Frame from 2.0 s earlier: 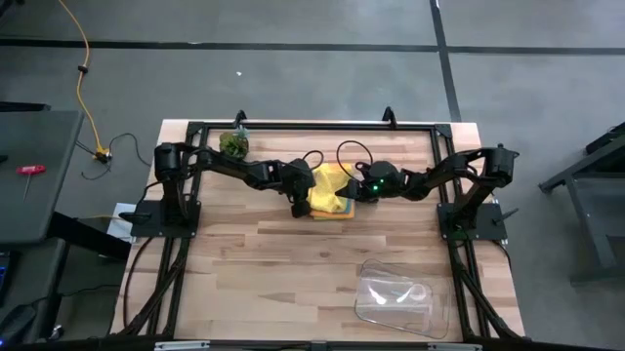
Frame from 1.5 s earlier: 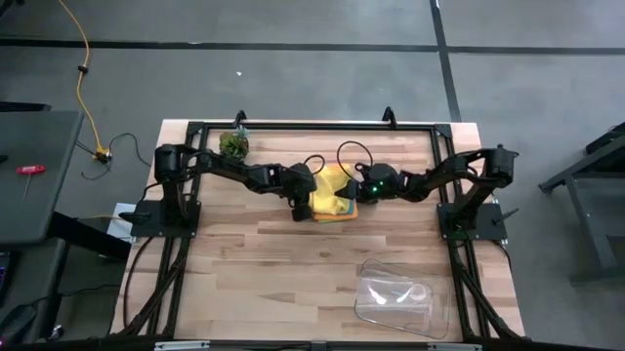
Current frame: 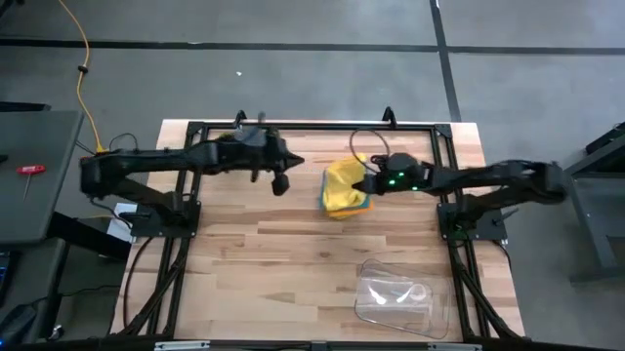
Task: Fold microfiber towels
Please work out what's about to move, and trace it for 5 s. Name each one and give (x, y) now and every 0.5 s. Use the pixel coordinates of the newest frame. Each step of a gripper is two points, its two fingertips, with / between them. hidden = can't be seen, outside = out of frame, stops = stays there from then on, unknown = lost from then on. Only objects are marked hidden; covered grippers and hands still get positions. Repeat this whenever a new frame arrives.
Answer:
yellow microfiber towel: (346, 183) (378, 187) (415, 264) (419, 293) (412, 302) (406, 306) (401, 307) (403, 307) (398, 305) (394, 303) (394, 302)
teal microfiber towel: (345, 188) (377, 191) (408, 265) (417, 292) (412, 295) (407, 298) (404, 299) (404, 299) (400, 298) stops
orange microfiber towel: (349, 190) (380, 185) (406, 254) (412, 281) (406, 289) (401, 294) (398, 294) (401, 294) (399, 295) stops
robot's left gripper: (305, 162)/(305, 162) (287, 156)/(287, 156) (285, 163)/(285, 163) stops
robot's right gripper: (352, 187)/(352, 187) (383, 188)/(384, 188) (425, 247)/(424, 246) (424, 289)/(424, 287) (414, 291)/(413, 290) (408, 296)/(408, 294) (405, 298)/(404, 297) (407, 295)/(407, 293) (407, 300)/(407, 299) (400, 287)/(400, 285) (400, 290)/(402, 283)

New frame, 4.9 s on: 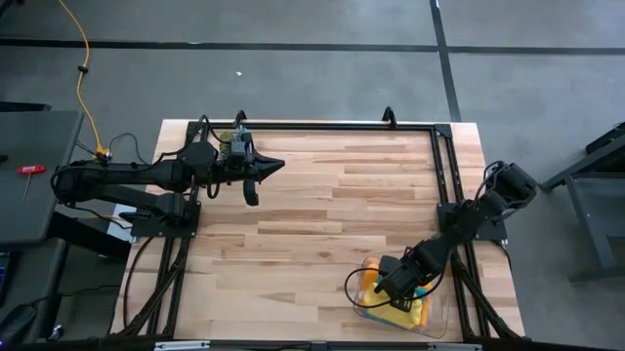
yellow microfiber towel: (394, 302) (394, 302) (394, 304) (394, 304) (394, 304) (395, 301) (398, 289) (401, 278) stops
teal microfiber towel: (395, 297) (395, 297) (395, 299) (395, 300) (395, 300) (395, 299) (397, 290) (400, 277) stops
orange microfiber towel: (395, 293) (395, 294) (395, 294) (395, 294) (395, 294) (395, 293) (396, 284) (398, 274) stops
clear plastic bin: (402, 297) (402, 297) (402, 297) (402, 297) (402, 297) (402, 296) (402, 286) (404, 274) stops
robot's right gripper: (400, 289)/(402, 284) (399, 292)/(402, 281) (402, 293)/(405, 275) (406, 298)/(406, 279) (401, 292)/(401, 292) (405, 286)/(405, 286) (403, 273)/(403, 273) (408, 264)/(408, 264) (399, 253)/(399, 253) (380, 227)/(380, 227) (371, 243)/(371, 243)

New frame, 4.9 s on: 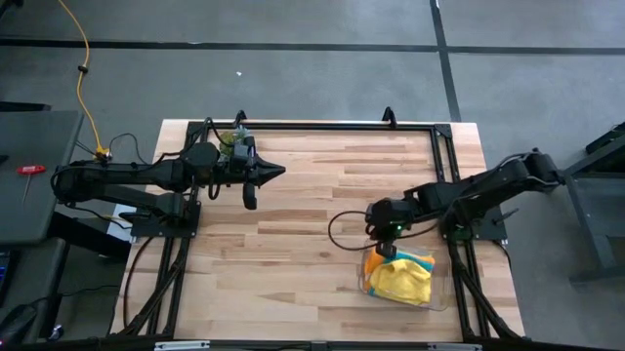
yellow microfiber towel: (400, 281) (400, 281) (400, 281) (400, 281) (406, 285) stops
robot's left gripper: (286, 170)/(286, 170) (286, 171)/(286, 171) (286, 170)/(286, 170) (286, 170)/(286, 170) (286, 170)/(286, 170) (286, 171)/(286, 171) (286, 171)/(286, 171) (286, 170)/(286, 170) (283, 171)/(283, 171) (266, 177)/(266, 177) (247, 196)/(247, 196)
robot's right gripper: (372, 238)/(372, 238) (368, 244)/(368, 244) (369, 227)/(369, 227) (364, 234)/(364, 234) (365, 245)/(365, 245) (367, 248)/(367, 248) (403, 287)/(403, 287) (394, 261)/(394, 261) (388, 221)/(388, 221) (368, 181)/(368, 181) (365, 163)/(365, 163)

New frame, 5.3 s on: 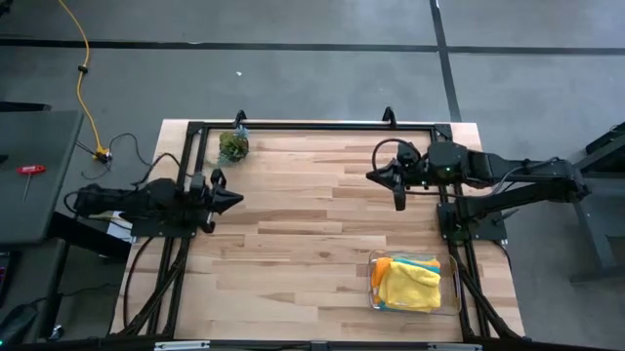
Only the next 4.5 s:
robot's right gripper: (366, 175)/(366, 175) (376, 181)/(376, 181) (406, 189)/(406, 189) (403, 195)/(403, 195) (389, 195)/(389, 195) (386, 199)/(386, 199) stops

